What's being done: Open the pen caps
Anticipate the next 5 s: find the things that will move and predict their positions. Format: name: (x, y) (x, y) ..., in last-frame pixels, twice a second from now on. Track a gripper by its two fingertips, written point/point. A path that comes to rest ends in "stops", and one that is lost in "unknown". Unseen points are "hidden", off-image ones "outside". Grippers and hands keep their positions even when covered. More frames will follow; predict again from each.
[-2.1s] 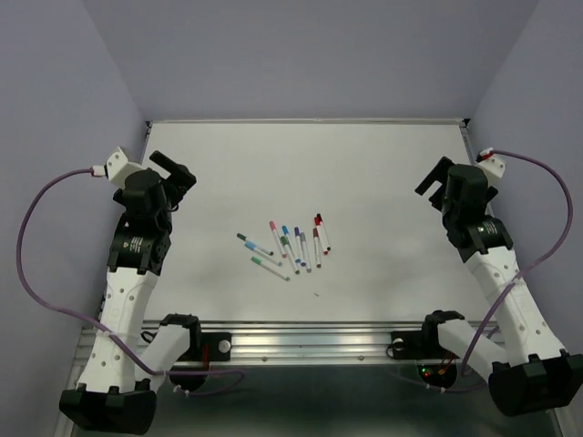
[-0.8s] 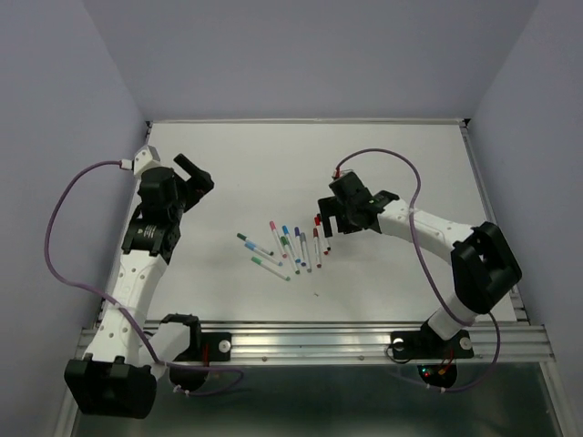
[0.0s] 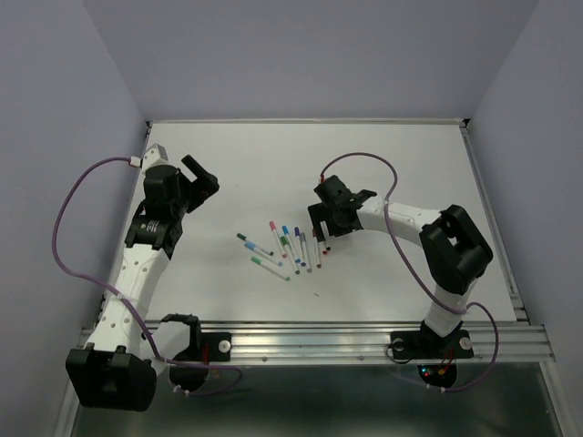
white marker body with black end: (325, 234) (327, 233) (328, 232) (329, 231) (329, 227) (326, 219) (314, 210) (307, 213) (305, 211) (303, 209) (301, 208)
black marker cap: hidden hidden hidden hidden hidden (318, 199) (305, 192) (298, 195) (297, 195) hidden hidden
robot's left gripper: (190, 195)/(215, 178) (189, 195)/(213, 178) (188, 195)/(213, 178) (188, 195)/(212, 178) (187, 197)/(212, 180) (209, 192)/(232, 178) (271, 182)/(291, 180) (289, 188)/(307, 186) (294, 185)/(305, 184) stops
robot's right gripper: (323, 237)/(350, 228) (326, 235)/(354, 226) (324, 237)/(344, 229) (324, 236)/(334, 232) (325, 235)/(329, 234) (327, 226)/(330, 225) (308, 219)/(310, 218) (303, 218)/(305, 216) (301, 217)/(303, 215) (299, 210)/(301, 208) (298, 213)/(300, 211)

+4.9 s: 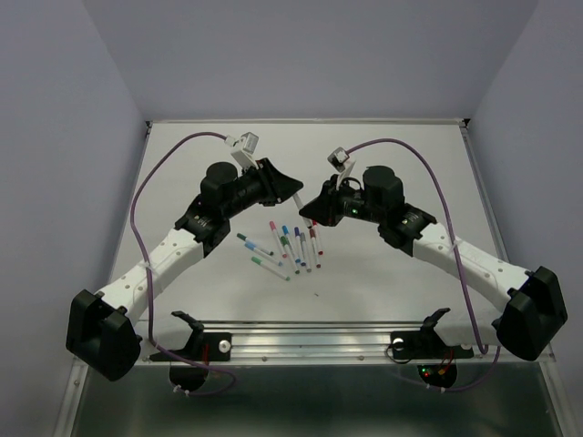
white marker body with black end: (302, 208) (299, 207) (298, 207) (305, 238) (337, 233) (385, 205) (399, 201) (398, 194) stops
robot's left gripper: (298, 183)/(302, 183) (298, 182)/(300, 182) (293, 180)/(296, 180) (238, 113)/(241, 111) (231, 157)/(234, 155) (232, 192)/(235, 190) (224, 190)/(227, 189) (215, 192)/(232, 187) (208, 181)/(233, 171) (203, 180)/(229, 167) (205, 193)/(230, 179)
robot's right gripper: (298, 212)/(300, 210) (296, 211)/(298, 209) (292, 210)/(294, 208) (301, 278)/(302, 276) (337, 221)/(340, 220) (383, 210)/(387, 211) (397, 206)/(400, 207) (396, 197)/(399, 197) (393, 198)/(401, 199) (383, 185)/(412, 189) (321, 215)/(350, 207)

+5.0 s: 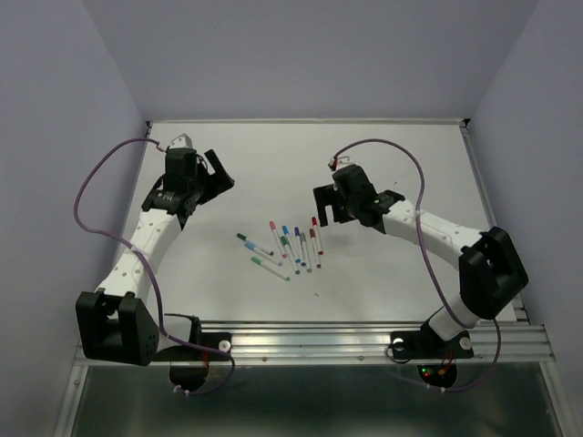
white marker body with red end: (318, 237) (318, 237) (318, 237) (318, 237) (320, 236) (319, 232) (310, 213) (306, 214) (303, 212) (300, 208) (298, 205)
red marker cap: (314, 221) hidden hidden hidden hidden hidden (300, 194) (295, 194) (295, 193) (293, 188) (291, 185)
robot's left gripper: (205, 193)/(230, 179) (205, 195)/(231, 181) (205, 194)/(231, 180) (205, 194)/(231, 181) (204, 194)/(230, 181) (211, 193)/(236, 180) (268, 185)/(290, 181) (285, 183)/(303, 181) (294, 184)/(306, 183) (298, 181)/(302, 180) (296, 179)/(299, 179)
robot's right gripper: (321, 215)/(350, 207) (317, 234)/(344, 225) (316, 238)/(343, 228) (315, 237)/(334, 230) (318, 236)/(320, 235) (322, 232)/(323, 232) (306, 214)/(307, 214) (301, 212)/(302, 212) (299, 209)/(300, 209) (296, 206)/(297, 206) (294, 208)/(295, 207)

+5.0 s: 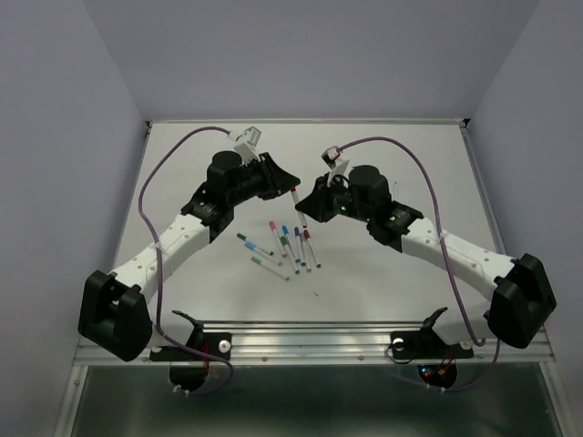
white marker body with red end: (300, 208) (279, 174) (271, 170) (292, 193) (299, 208) (321, 256) (376, 220) (405, 203) (407, 204) (409, 205) hidden
red marker cap: (292, 188) (270, 156) (260, 153) (283, 174) (281, 175) (240, 145) (232, 177) (228, 193) stops
robot's left gripper: (296, 179)/(299, 179) (271, 149)/(274, 147) (260, 146)/(263, 145) (286, 166)/(288, 164) (290, 175)/(292, 174) (238, 140)/(240, 138) (226, 195)/(230, 193) (223, 193)/(226, 191) (216, 197)/(235, 189) (208, 174)/(234, 160) (211, 193)/(237, 180)
robot's right gripper: (294, 207)/(295, 207) (294, 268)/(294, 268) (293, 247)/(298, 242) (281, 193)/(291, 185) (293, 203)/(294, 202) (307, 247)/(308, 247) (384, 203)/(385, 203) (410, 200)/(411, 201) (407, 198)/(420, 202) (391, 179)/(420, 186) (318, 240)/(346, 230)

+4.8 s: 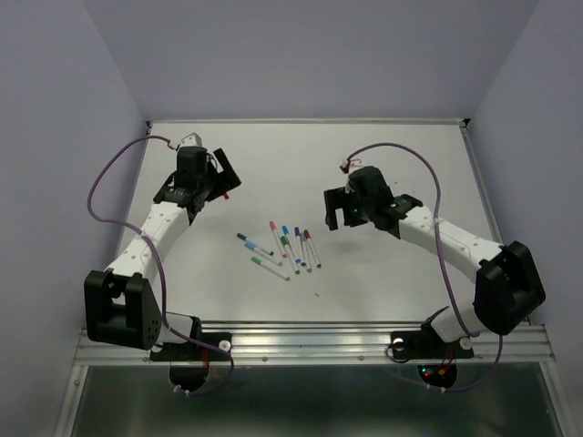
white marker body with brown end: (313, 250) (313, 250) (313, 250) (314, 250) (315, 249) (311, 231) (303, 216) (298, 215) (294, 213) (292, 220) (290, 204)
brown marker cap: (307, 234) hidden hidden hidden hidden (300, 197) (296, 197) (291, 196) hidden hidden hidden
robot's left gripper: (212, 191)/(237, 178) (213, 193)/(238, 180) (212, 192)/(237, 180) (210, 192)/(236, 179) (208, 191)/(234, 178) (235, 189)/(257, 181) (276, 187)/(296, 186) (286, 188)/(300, 187) (295, 189)/(298, 189) (293, 199)/(296, 198) (281, 176)/(284, 175)
robot's right gripper: (328, 219)/(356, 212) (311, 257)/(338, 243) (311, 255)/(328, 247) (310, 253)/(316, 250) (311, 252)/(315, 250) (314, 225)/(318, 223) (298, 223)/(300, 222) (293, 216)/(296, 214) (290, 213)/(292, 212) (288, 227)/(290, 225) (285, 273)/(285, 273)

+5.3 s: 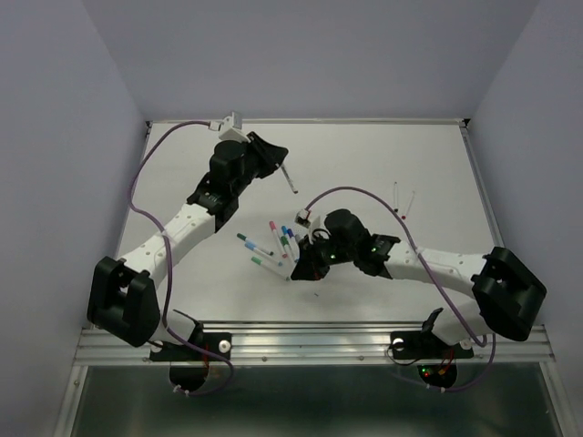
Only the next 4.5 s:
white marker body with brown end: (287, 176) (290, 189) (295, 195) (294, 196) (293, 198) (299, 215) (328, 253) (364, 219) (380, 212) (386, 212)
robot's left gripper: (283, 150)/(285, 149) (287, 165)/(290, 164) (293, 171)/(296, 170) (291, 172)/(299, 168) (291, 170)/(293, 169) (293, 177)/(295, 176) (246, 134)/(249, 132) (235, 182)/(238, 181) (234, 192)/(237, 190) (232, 198)/(239, 194)
robot's right gripper: (290, 278)/(291, 276) (290, 218)/(306, 206) (288, 196)/(290, 194) (286, 198)/(289, 196) (286, 201)/(289, 199) (288, 214)/(291, 212) (310, 265)/(312, 263) (360, 215)/(364, 216) (376, 213)/(379, 213) (381, 213)/(384, 214)

